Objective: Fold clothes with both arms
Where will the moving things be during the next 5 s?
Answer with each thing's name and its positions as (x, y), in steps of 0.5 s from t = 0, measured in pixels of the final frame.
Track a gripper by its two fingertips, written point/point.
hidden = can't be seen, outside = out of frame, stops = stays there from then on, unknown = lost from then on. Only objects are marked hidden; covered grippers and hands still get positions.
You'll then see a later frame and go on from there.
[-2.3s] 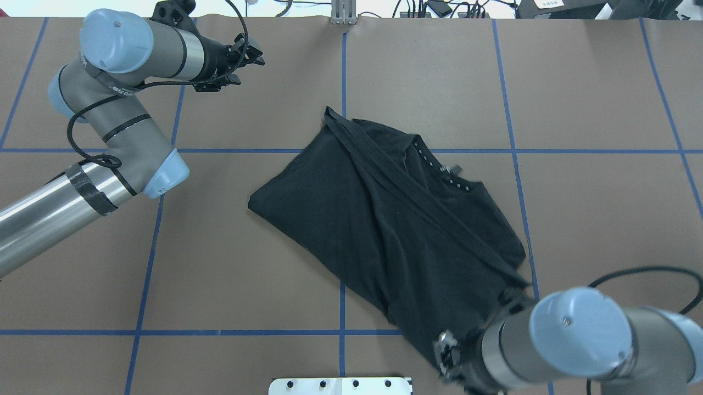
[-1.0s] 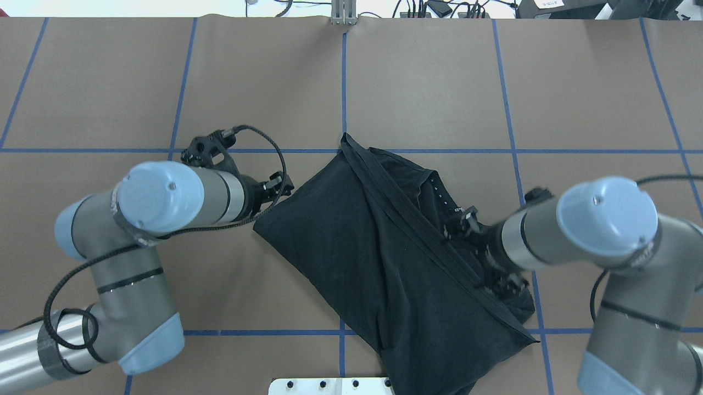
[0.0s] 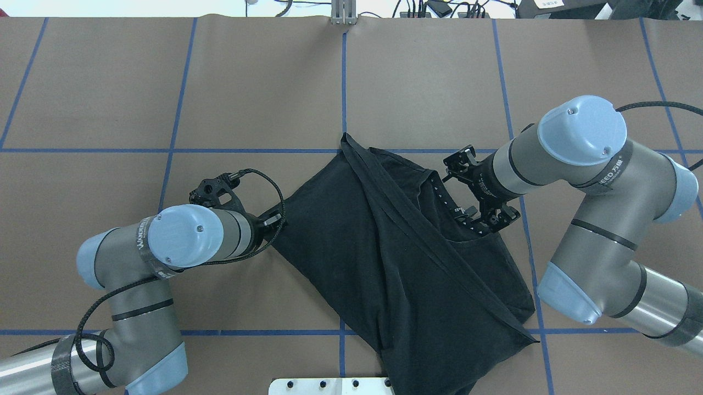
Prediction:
black t-shirt: (402, 264) (403, 264) (403, 263) (375, 233) (349, 193) (341, 182) stops
robot's left gripper: (256, 239)/(280, 227) (259, 239)/(279, 228) (271, 226)/(271, 226) (256, 154)/(257, 153) (277, 76)/(278, 76) (281, 49)/(291, 45) (256, 64)/(290, 50) (226, 88)/(260, 74) stops
robot's right gripper: (447, 182)/(473, 219) (448, 183)/(474, 220) (448, 183)/(474, 221) (448, 183)/(474, 221) (448, 183)/(475, 220) (432, 182)/(459, 219) (386, 219)/(418, 248) (359, 267)/(392, 278) (360, 278)/(387, 282) (370, 282)/(370, 282) (376, 278)/(376, 278)

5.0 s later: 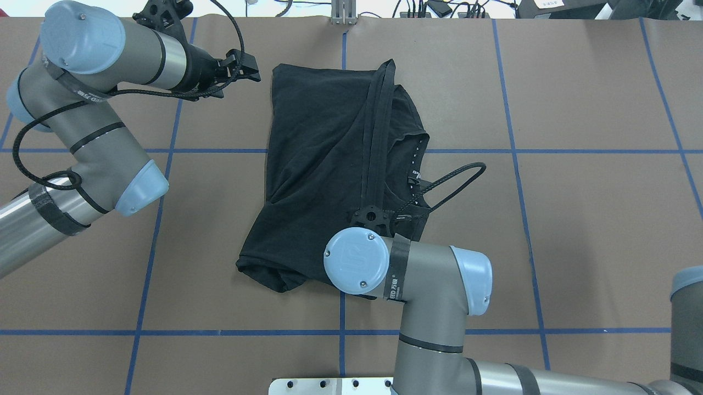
black t-shirt: (338, 181) (346, 195) (351, 204) (351, 204) (351, 204) (351, 204) (352, 204) (353, 205) (361, 217) stops
robot's right gripper: (374, 278)/(374, 278) (410, 309)/(410, 309) (422, 305)/(430, 307) (398, 283)/(436, 299) (387, 265)/(424, 271) (389, 261)/(403, 260) (397, 257)/(397, 257) (419, 267)/(419, 267) (434, 284)/(434, 284) (413, 264)/(449, 270) (389, 263)/(420, 295)

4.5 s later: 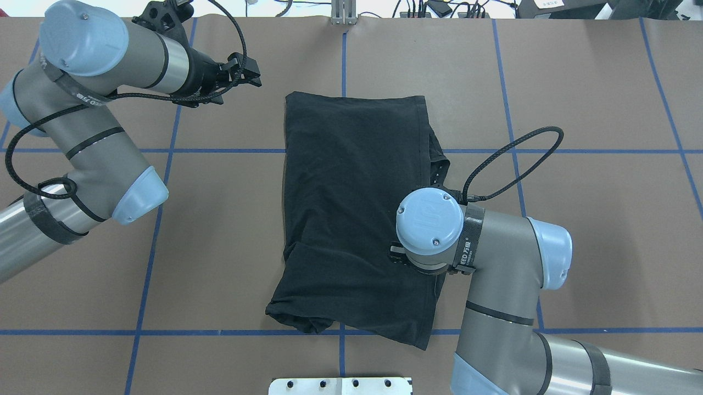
robot's left gripper: (223, 99)/(258, 82) (222, 99)/(257, 83) (222, 99)/(257, 83) (222, 99)/(257, 83) (222, 97)/(257, 81) (221, 97)/(256, 81) (222, 97)/(257, 81) (221, 97)/(256, 81) (222, 98)/(256, 81) (236, 148)/(267, 124) (259, 245)/(286, 220)
robot's right gripper: (411, 264)/(449, 271) (389, 263)/(419, 296) (400, 271)/(421, 309) (405, 280)/(427, 320) (406, 286)/(427, 326) (405, 296)/(427, 335) (408, 303)/(422, 330) (410, 307)/(416, 318) (411, 301)/(412, 302) (424, 301)/(425, 303) (425, 302)/(426, 304)

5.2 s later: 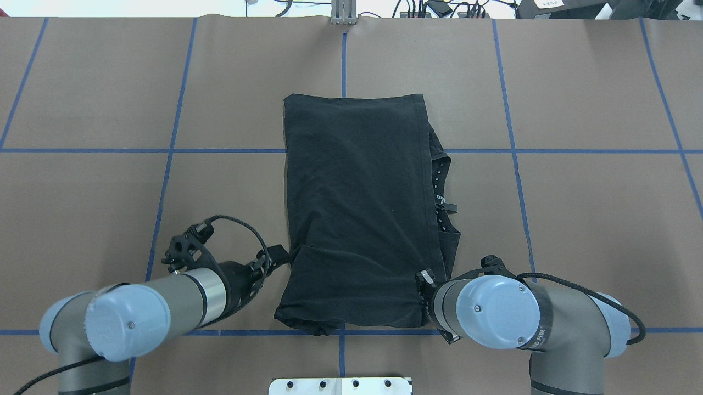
black t-shirt: (365, 215) (365, 215) (365, 215) (365, 215) (366, 215) (367, 217) (365, 192) (366, 167) (366, 150) stops
robot's left gripper: (261, 281)/(288, 257) (267, 311)/(293, 289) (273, 322)/(296, 302) (289, 317)/(290, 316) (292, 313)/(293, 313) (298, 308)/(299, 307) (296, 204)/(297, 204) (294, 108)/(295, 107) (273, 74)/(291, 58) (266, 79)/(296, 56) (187, 97)/(224, 96)
robot's right gripper: (425, 303)/(426, 305) (425, 303)/(426, 305) (425, 303)/(426, 305) (426, 302)/(427, 304) (430, 303)/(431, 305) (437, 303)/(438, 306) (438, 236)/(439, 238) (416, 133)/(417, 135) (405, 71)/(413, 85) (405, 49)/(426, 80) (497, 78)/(531, 98)

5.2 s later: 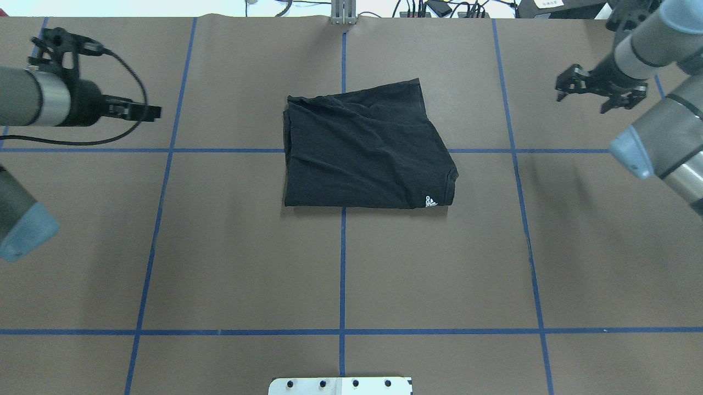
robot's left gripper: (124, 102)/(163, 112) outside/(9, 126) outside outside outside outside outside outside stops
robot's right gripper: (555, 97)/(595, 109) (690, 123)/outside outside outside outside outside stops

